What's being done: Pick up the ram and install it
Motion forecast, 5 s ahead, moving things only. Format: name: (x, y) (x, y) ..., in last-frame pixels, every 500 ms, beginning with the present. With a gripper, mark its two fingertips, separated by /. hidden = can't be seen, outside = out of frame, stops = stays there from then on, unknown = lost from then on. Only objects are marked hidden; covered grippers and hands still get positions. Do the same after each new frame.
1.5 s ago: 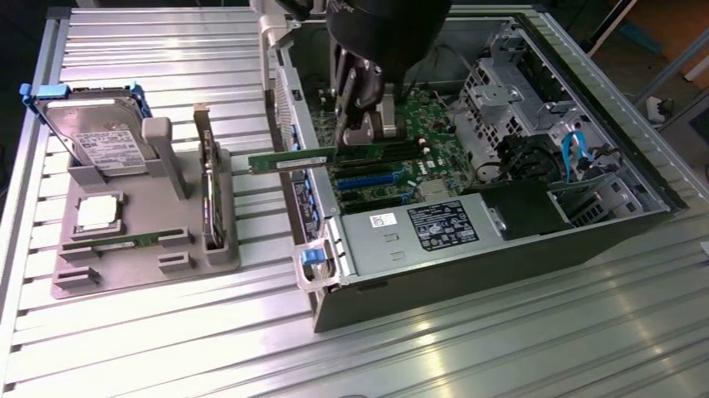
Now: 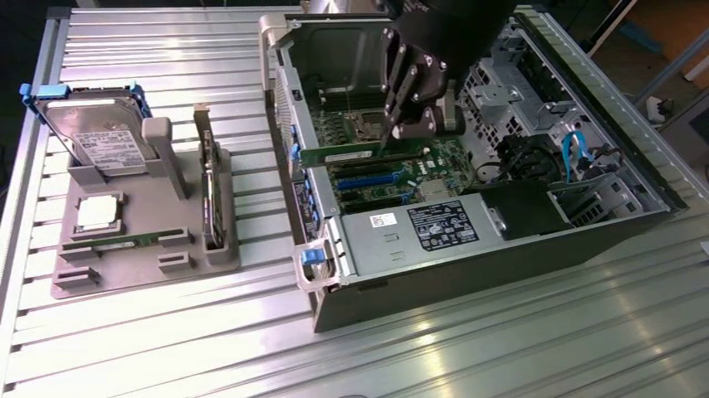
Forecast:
green RAM stick: (362, 151) (374, 150) (388, 148) (404, 146) (412, 145) (419, 144) (426, 143) (427, 141) (426, 139) (426, 137) (424, 133)
gripper: (387, 140)/(387, 141) (399, 139)/(400, 140) (416, 137)/(417, 138) (430, 135)/(431, 136) (443, 133)/(443, 135) (453, 132)/(454, 134) (454, 132)/(454, 133) (454, 132)/(454, 133) (453, 130)/(454, 132) (452, 128)/(452, 129) (450, 124)/(451, 125)

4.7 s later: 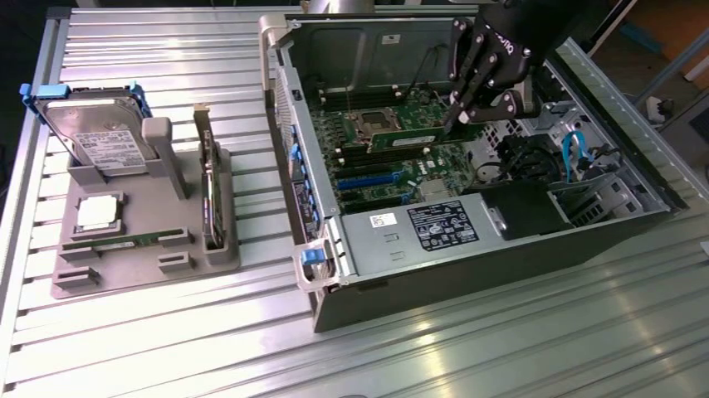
green RAM stick: (425, 136) (423, 131) (421, 127) (419, 123) (417, 117) (415, 112) (413, 107) (410, 101) (408, 96) stops
gripper: (451, 126)/(452, 127) (449, 122)/(450, 123) (447, 117)/(448, 118) (444, 112)/(445, 113) (442, 107)/(443, 108) (440, 102)/(441, 103) (437, 95)/(437, 96) (435, 91)/(435, 92) (433, 87)/(433, 88) (431, 83)/(432, 85) (430, 81)/(430, 82)

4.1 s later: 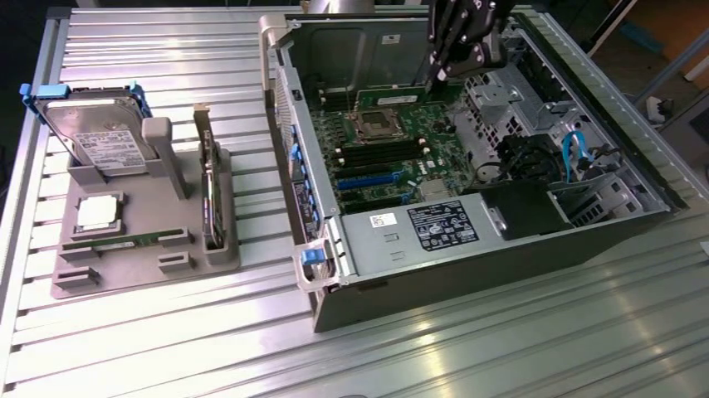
green RAM stick: (408, 95) (407, 94) (406, 92) (405, 91) (404, 89) (403, 86) (402, 83) (401, 81) (400, 79) stops
gripper: (432, 86)/(433, 87) (431, 83)/(431, 84) (429, 80)/(430, 82) (429, 80)/(430, 81) (429, 79)/(429, 80) (427, 77)/(428, 78) (426, 74)/(426, 75) stops

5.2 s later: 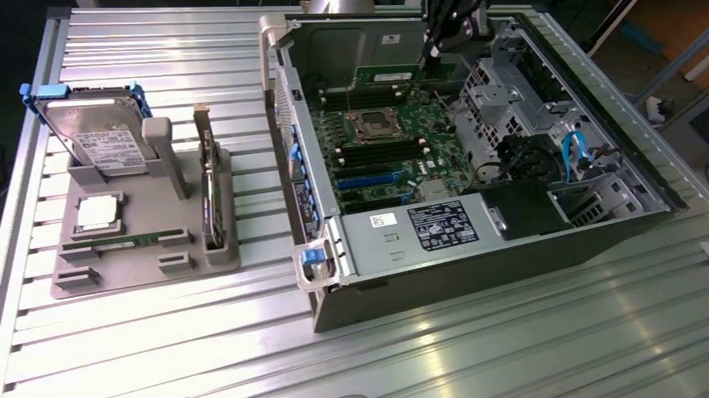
green RAM stick: (404, 73) (408, 76) (408, 82) (405, 88) (403, 94) (402, 99) (400, 105) (397, 111) (395, 117) (394, 122) (392, 127)
gripper: (420, 64)/(420, 65) (432, 64)/(433, 65) (430, 71)/(430, 72) (427, 78)/(428, 79) (425, 85)/(425, 86) (422, 91)/(423, 92) (420, 96)/(421, 97) (419, 101)/(419, 102) (416, 108)/(416, 108) (414, 114)/(414, 115) (412, 118)/(412, 119)

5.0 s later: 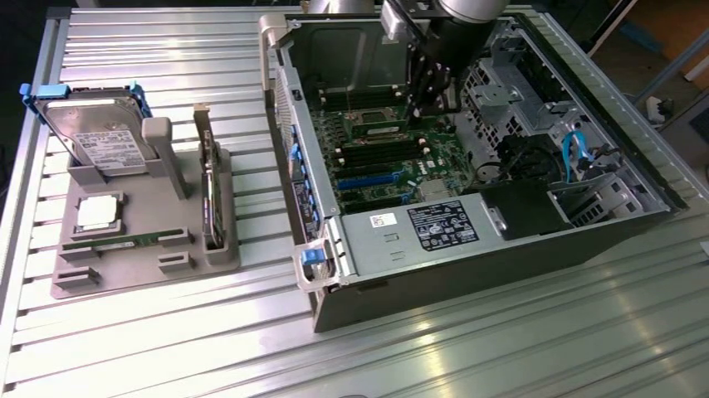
green RAM stick: (392, 127) (390, 132) (388, 136) (387, 140) stops
gripper: (412, 118)/(412, 119) (410, 123)/(411, 124) (409, 127)/(409, 128) (407, 132)/(407, 133) (406, 134)/(407, 135) stops

